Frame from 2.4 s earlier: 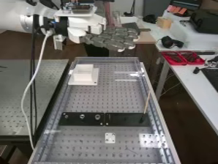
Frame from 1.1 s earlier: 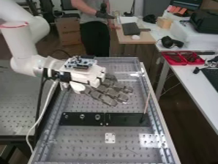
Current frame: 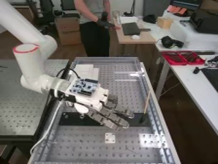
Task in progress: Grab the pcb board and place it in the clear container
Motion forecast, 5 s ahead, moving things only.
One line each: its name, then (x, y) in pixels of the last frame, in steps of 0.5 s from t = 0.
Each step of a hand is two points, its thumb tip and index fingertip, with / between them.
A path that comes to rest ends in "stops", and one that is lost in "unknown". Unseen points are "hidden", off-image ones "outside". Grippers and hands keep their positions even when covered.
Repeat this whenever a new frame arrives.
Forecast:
five-fingered robot hand: (104, 107)/(115, 106) (105, 113)/(114, 107) (105, 118)/(114, 108) (106, 118)/(114, 110) (107, 118)/(113, 112) (107, 118)/(113, 114) stops

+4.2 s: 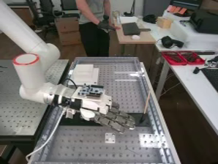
small red pcb board: hidden hidden hidden hidden hidden (112, 48) hidden hidden hidden (118, 74) (118, 75)
five-fingered robot hand: (108, 118)/(111, 116) (108, 118)/(112, 116) (109, 117)/(113, 115) (111, 109)/(115, 107) (110, 78)/(115, 75) (110, 51)/(115, 48) (114, 57)/(118, 55) (118, 64)/(122, 62) (117, 68)/(122, 67) (117, 72)/(126, 69) (116, 61)/(131, 56)
human hand, black glove on the left: (109, 29)/(115, 29) (110, 29)/(116, 30) (111, 27)/(116, 28) (111, 17)/(117, 18) (112, 7)/(117, 7) (113, 7)/(118, 6) (113, 12)/(119, 11) (114, 16)/(119, 16) (114, 18)/(119, 18) (113, 16)/(119, 17) (112, 8)/(117, 9)

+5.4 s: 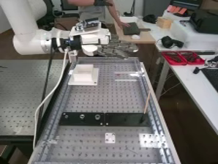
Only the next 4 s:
five-fingered robot hand: (108, 51)/(122, 44) (92, 49)/(104, 39) (84, 46)/(96, 36) (83, 44)/(94, 33) (82, 41)/(97, 30) (83, 40)/(104, 29) (83, 40)/(105, 30) (85, 41)/(106, 31) (86, 41)/(107, 32)
human hand, bare on the right: (122, 29)/(129, 27) (122, 30)/(130, 28) (123, 31)/(130, 29) (123, 31)/(130, 29) (123, 31)/(130, 29) (122, 30)/(130, 28) (120, 29)/(127, 27) (117, 29)/(123, 27) (114, 28)/(120, 27)

